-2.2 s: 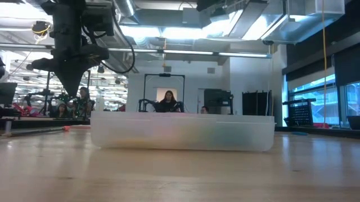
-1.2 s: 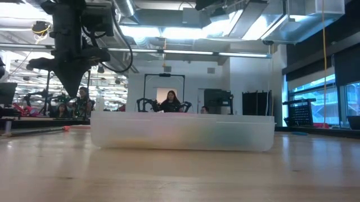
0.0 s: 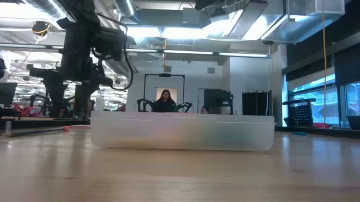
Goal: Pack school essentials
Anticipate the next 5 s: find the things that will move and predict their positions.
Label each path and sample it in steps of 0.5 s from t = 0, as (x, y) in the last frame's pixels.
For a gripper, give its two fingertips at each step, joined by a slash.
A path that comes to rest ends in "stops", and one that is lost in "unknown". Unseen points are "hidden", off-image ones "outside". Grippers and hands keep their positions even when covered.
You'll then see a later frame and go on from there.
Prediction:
robot's left gripper: (60, 112)/(77, 115) (59, 119)/(77, 122) (59, 123)/(76, 128) (62, 127)/(80, 131) (62, 132)/(80, 135) (63, 131)/(81, 134) (60, 131)/(79, 134) (64, 132)/(77, 134) (69, 133)/(73, 133) stops

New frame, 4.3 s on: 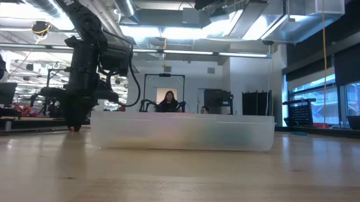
black pencil with orange eraser: (35, 132) (34, 132) (32, 132) (32, 130) (37, 118) (71, 98) (111, 76) (152, 55) (156, 80) (154, 89) (154, 90)
robot's left gripper: (71, 133)/(72, 133) (72, 133)/(73, 133) (72, 133)/(73, 134) (74, 132)/(75, 132) (94, 117)/(95, 117) (122, 75)/(122, 75) (170, 39)/(170, 38) (192, 20)/(193, 18) (200, 44)/(200, 43) (199, 53)/(199, 52) (199, 58)/(199, 57)
robot's right gripper: (197, 4)/(197, 9) (196, 4)/(196, 8) outside outside outside outside outside outside stops

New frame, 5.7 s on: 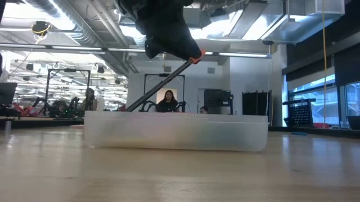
black pencil with orange eraser: (154, 90) (153, 93) (170, 130) (181, 140) stops
robot's left gripper: (199, 59)/(199, 58) (198, 60)/(200, 56) (197, 62)/(201, 53) (173, 67)/(177, 58) (67, 71)/(75, 64) outside outside outside outside outside outside

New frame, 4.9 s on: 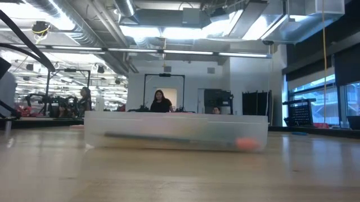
black pencil with pink eraser: hidden hidden hidden (29, 82) (45, 84) (71, 87) (111, 71) (147, 58) (156, 77) (154, 81) (153, 88)
robot's left gripper: outside outside outside (43, 88)/(43, 87) (92, 78)/(92, 77) (130, 68)/(130, 67) (175, 15)/(175, 12) (195, 20)/(195, 18) (203, 39)/(203, 37) (199, 45)/(200, 44) (200, 56)/(200, 54)

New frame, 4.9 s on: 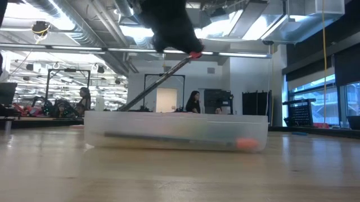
black pencil with pink eraser: (152, 88) (154, 89) (169, 124) (175, 137) stops
robot's left gripper: (200, 54)/(201, 52) (201, 56)/(202, 51) (200, 58)/(202, 50) (160, 48)/(161, 42) (126, 33)/(128, 29) (118, 31)/(119, 27) (109, 36)/(109, 34) (100, 40)/(102, 38) (103, 43)/(106, 41) stops
robot's right gripper: outside outside outside outside outside (203, 29)/(208, 33) (193, 78)/(197, 78) (188, 108)/(192, 108) (188, 120)/(193, 119) (187, 129)/(192, 128) (186, 134)/(191, 133)

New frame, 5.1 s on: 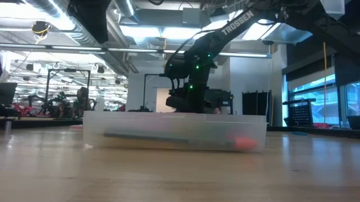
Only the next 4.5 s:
purple pen with dark grip: hidden hidden hidden hidden hidden (179, 67) (175, 92) (174, 107) (171, 116) (164, 134)
robot's left gripper: (103, 43)/(106, 42) (103, 43)/(106, 42) (103, 43)/(106, 42) (102, 43)/(105, 42) (100, 38)/(102, 36) (88, 28)/(89, 25) (82, 21)/(81, 17) stops
robot's right gripper: (186, 134)/(191, 134) (188, 135)/(190, 135) (186, 124)/(188, 123) (183, 101)/(184, 101) (189, 78)/(190, 78) (194, 61)/(195, 63) (196, 96)/(197, 97) (195, 108)/(196, 109) (193, 108)/(195, 109) (191, 108)/(194, 111)

